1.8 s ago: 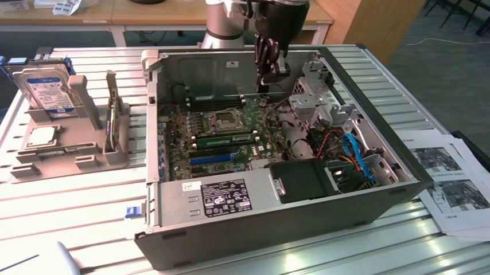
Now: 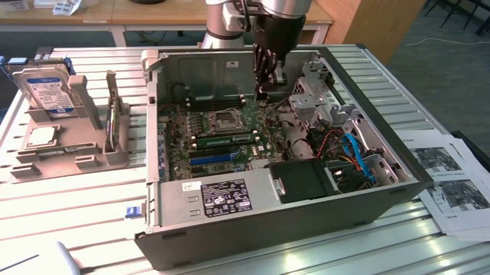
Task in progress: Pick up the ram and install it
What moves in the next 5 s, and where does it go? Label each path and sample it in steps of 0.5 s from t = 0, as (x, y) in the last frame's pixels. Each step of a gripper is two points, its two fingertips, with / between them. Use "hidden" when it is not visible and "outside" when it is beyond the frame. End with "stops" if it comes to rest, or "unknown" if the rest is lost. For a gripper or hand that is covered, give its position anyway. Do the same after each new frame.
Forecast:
black robot gripper: (261, 100)/(262, 98) (260, 102)/(261, 99) (260, 103)/(261, 100) (260, 104)/(261, 102) (260, 105)/(260, 103) (260, 107)/(260, 104) (259, 108)/(260, 106) (259, 109)/(260, 107) (259, 110)/(260, 108) stops

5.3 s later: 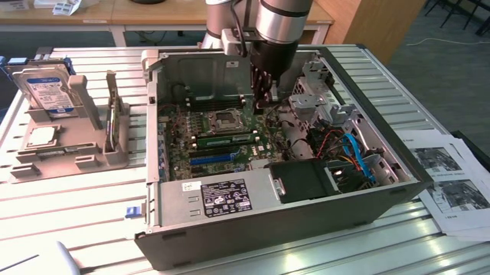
black robot gripper: (258, 115)/(259, 112) (258, 116)/(259, 114) (258, 118)/(258, 115) (257, 119)/(258, 117) (257, 120)/(258, 118) (257, 121)/(258, 119) (257, 122)/(257, 120) (256, 123)/(257, 121) stops

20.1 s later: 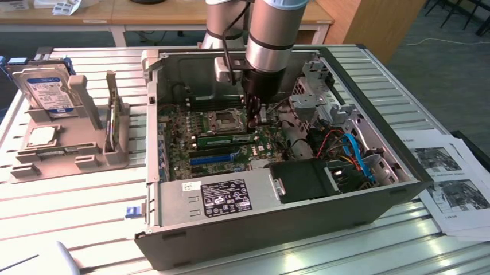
black robot gripper: (251, 133)/(252, 131) (245, 134)/(246, 131) (239, 134)/(239, 132) (232, 135)/(233, 132) (226, 135)/(226, 133) (222, 136)/(223, 133) stops

